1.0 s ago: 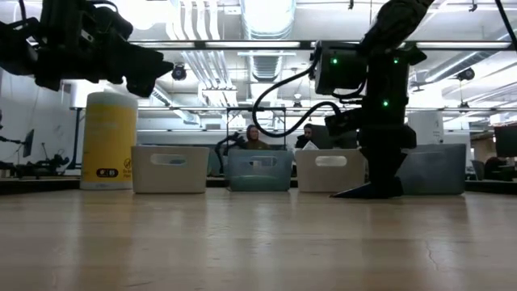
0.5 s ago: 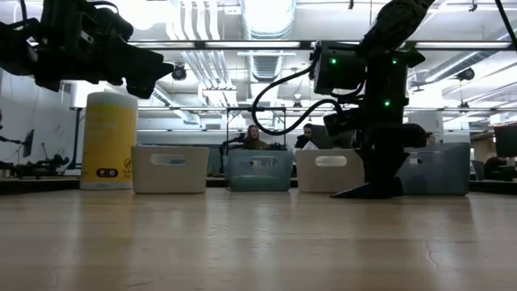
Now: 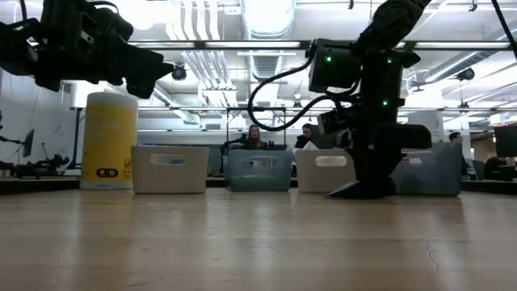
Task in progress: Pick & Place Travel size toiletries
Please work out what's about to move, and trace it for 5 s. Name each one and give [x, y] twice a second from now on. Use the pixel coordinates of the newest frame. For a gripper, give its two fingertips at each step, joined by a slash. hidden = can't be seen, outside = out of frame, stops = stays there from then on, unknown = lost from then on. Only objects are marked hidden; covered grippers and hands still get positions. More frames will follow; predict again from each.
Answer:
dark toiletry tube: [360, 190] [359, 153] [359, 116] [358, 78] [393, 103] [412, 147] [408, 161] [407, 174] stops
robot's right gripper: [371, 199]/[365, 197] [366, 170]/[361, 169] [356, 112]/[354, 115] [360, 79]/[361, 85] [389, 101]/[393, 107] [405, 144]/[414, 148] [401, 157]/[417, 162] [394, 152]/[421, 162] [366, 113]/[378, 131] [352, 14]/[334, 23] [392, 7]/[368, 26]

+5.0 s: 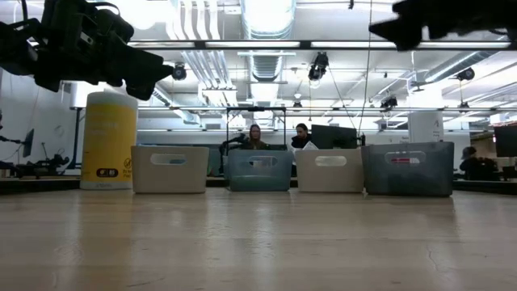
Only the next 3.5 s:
robot's right gripper: [392, 7]/[368, 26] [406, 46]/[385, 69] [413, 40]/[393, 62] [422, 27]/[403, 48] [425, 15]/[406, 36] [428, 7]/[405, 33] [430, 5]/[404, 35] [430, 6]/[402, 38]

